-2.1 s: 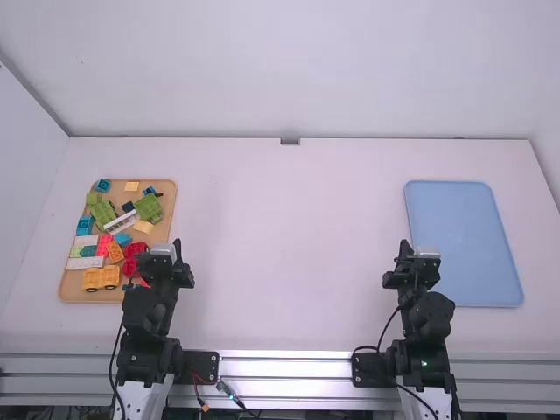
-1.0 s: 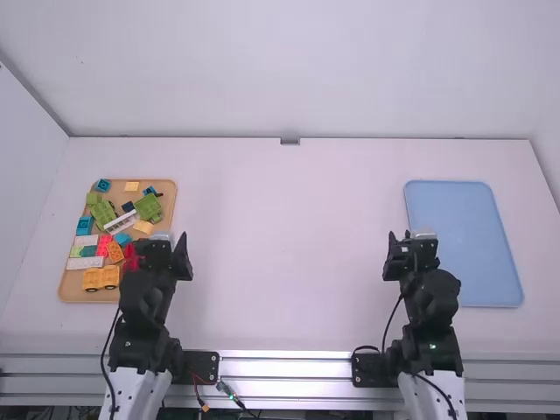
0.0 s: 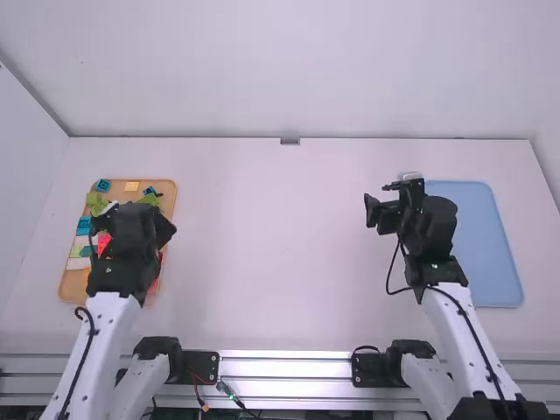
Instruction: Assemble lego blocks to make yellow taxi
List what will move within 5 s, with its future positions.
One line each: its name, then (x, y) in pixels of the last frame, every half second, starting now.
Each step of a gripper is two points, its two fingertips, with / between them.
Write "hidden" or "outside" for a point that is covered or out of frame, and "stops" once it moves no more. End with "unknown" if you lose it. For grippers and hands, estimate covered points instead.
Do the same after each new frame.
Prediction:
robot's left gripper: (129, 242)/(156, 217) (94, 271)/(110, 234) (97, 283)/(108, 246) (103, 289)/(113, 255) (103, 292)/(110, 262) (108, 296)/(115, 266) (107, 294)/(113, 273) (100, 298)/(112, 266) (99, 292)/(110, 267) (102, 292)/(110, 273) (113, 247)/(125, 228)
robot's right gripper: (366, 194)/(399, 189) (360, 187)/(396, 180) (360, 186)/(396, 178) (360, 186)/(396, 178) (360, 186)/(396, 178) (360, 186)/(396, 178) (360, 186)/(396, 179) (359, 186)/(395, 179) stops

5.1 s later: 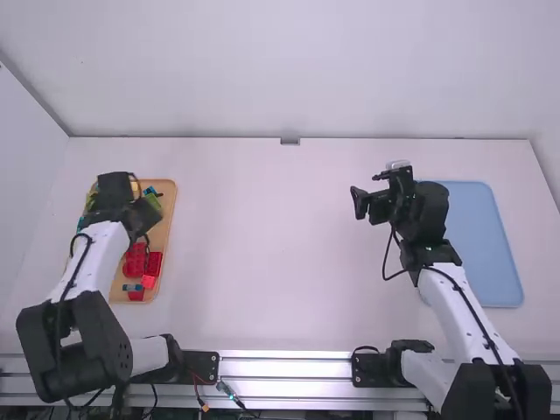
yellow wheeled car base: hidden (262, 232) (282, 253) stops
robot's left gripper: (136, 227)/(153, 213) (248, 228)/(260, 244) (274, 241)/(275, 261) (276, 250)/(274, 270) (274, 241)/(273, 274) (220, 172)/(249, 193) (120, 202)/(154, 184) (115, 233)/(135, 211) (124, 236)/(139, 218) (131, 232)/(146, 215) (132, 236)/(147, 218)
robot's right gripper: (352, 188)/(387, 178) (350, 188)/(386, 179) (350, 191)/(386, 182) (348, 191)/(383, 181) (348, 191)/(383, 181) (348, 191)/(383, 181) (348, 191)/(383, 181) (344, 191)/(379, 180) (339, 193)/(374, 179) stops

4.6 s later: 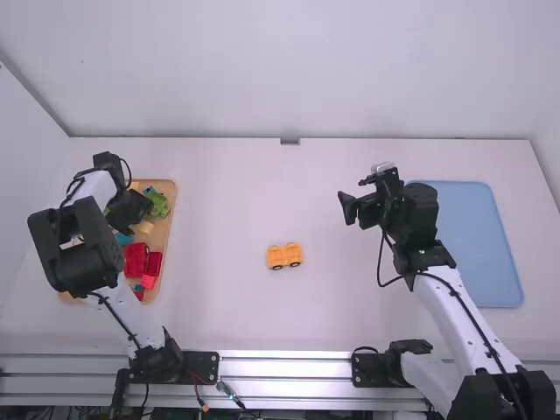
pale yellow curved brick: (143, 227) (143, 228) (143, 229) (142, 231) (141, 232) hidden hidden hidden hidden (245, 257) (242, 257)
robot's left gripper: (132, 231)/(147, 214) (132, 235)/(147, 217) (137, 235)/(145, 224) (132, 237)/(144, 223) (134, 234)/(140, 228) (130, 224)/(137, 217) (168, 208)/(177, 206) (238, 240)/(241, 248) (245, 255)/(246, 264) (248, 238)/(249, 272) (247, 227)/(247, 262)
robot's right gripper: (339, 193)/(374, 180) (339, 193)/(374, 180) (339, 193)/(374, 180) (339, 193)/(374, 180) (339, 193)/(374, 180) (339, 193)/(374, 180) (339, 193)/(374, 180) (339, 194)/(374, 181) (339, 195)/(374, 182) (339, 195)/(373, 182) (328, 207)/(358, 185)

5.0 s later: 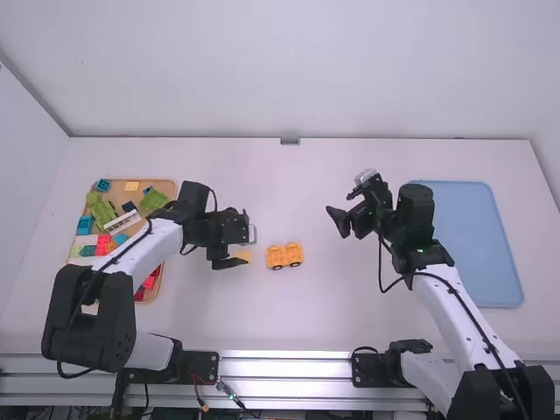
pale yellow curved brick: (242, 257) (242, 257) (242, 257) (242, 257) (242, 257) (242, 257) (242, 256) (243, 256) (244, 253) (251, 251) (260, 250)
robot's left gripper: (247, 227)/(247, 262) (233, 223)/(237, 258) (242, 227)/(244, 261) (243, 229)/(245, 263) (242, 230)/(246, 263) (243, 245)/(248, 275) (244, 246)/(247, 264) (250, 253)/(251, 263) (251, 251)/(252, 260) (250, 240)/(252, 249) (269, 246)/(270, 256)
robot's right gripper: (328, 207)/(358, 185) (296, 238)/(311, 207) (296, 263)/(297, 228) (291, 264)/(288, 232) (284, 272)/(280, 240) (285, 270)/(282, 239) (285, 270)/(282, 239) (284, 270)/(282, 239) (284, 269)/(282, 239) (284, 267)/(282, 237) (285, 268)/(284, 245)

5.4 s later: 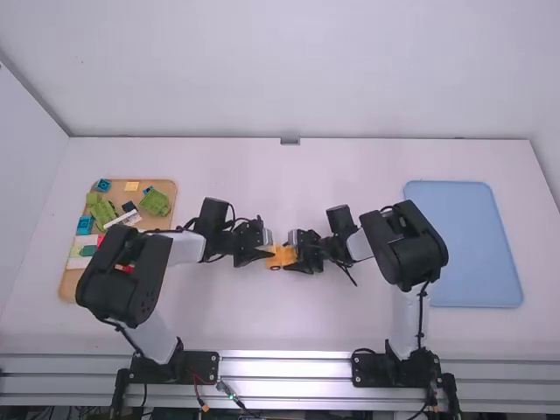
robot's left gripper: (273, 244)/(274, 254) (274, 243)/(275, 253) (278, 246)/(278, 255) (280, 246)/(280, 255) (280, 243)/(279, 263) (278, 245)/(278, 245) (278, 247)/(278, 247) (278, 250)/(278, 250) (277, 247)/(277, 247) (258, 194)/(270, 224) (230, 185)/(253, 202)
robot's right gripper: (285, 266)/(284, 246) (284, 262)/(285, 243) (283, 262)/(284, 243) (283, 262)/(284, 243) (283, 262)/(284, 243) (283, 262)/(284, 243) (283, 261)/(285, 243) (283, 262)/(284, 243) (283, 260)/(285, 242) (283, 265)/(285, 237) (291, 266)/(298, 236)

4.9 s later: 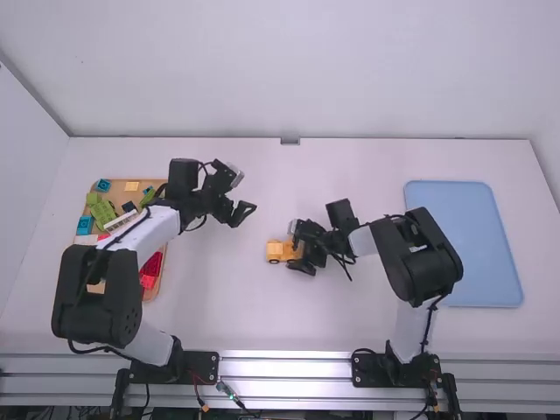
robot's left gripper: (233, 187)/(255, 208) (210, 175)/(240, 183) (148, 145)/(187, 139) (119, 152)/(153, 136) (113, 183)/(138, 161) (118, 188)/(141, 166) (122, 196)/(144, 174) (124, 194)/(142, 175) (116, 202)/(131, 185) (119, 199)/(127, 190) (115, 199)/(125, 189)
robot's right gripper: (288, 265)/(294, 235) (299, 258)/(308, 228) (300, 258)/(309, 227) (300, 257)/(309, 227) stops

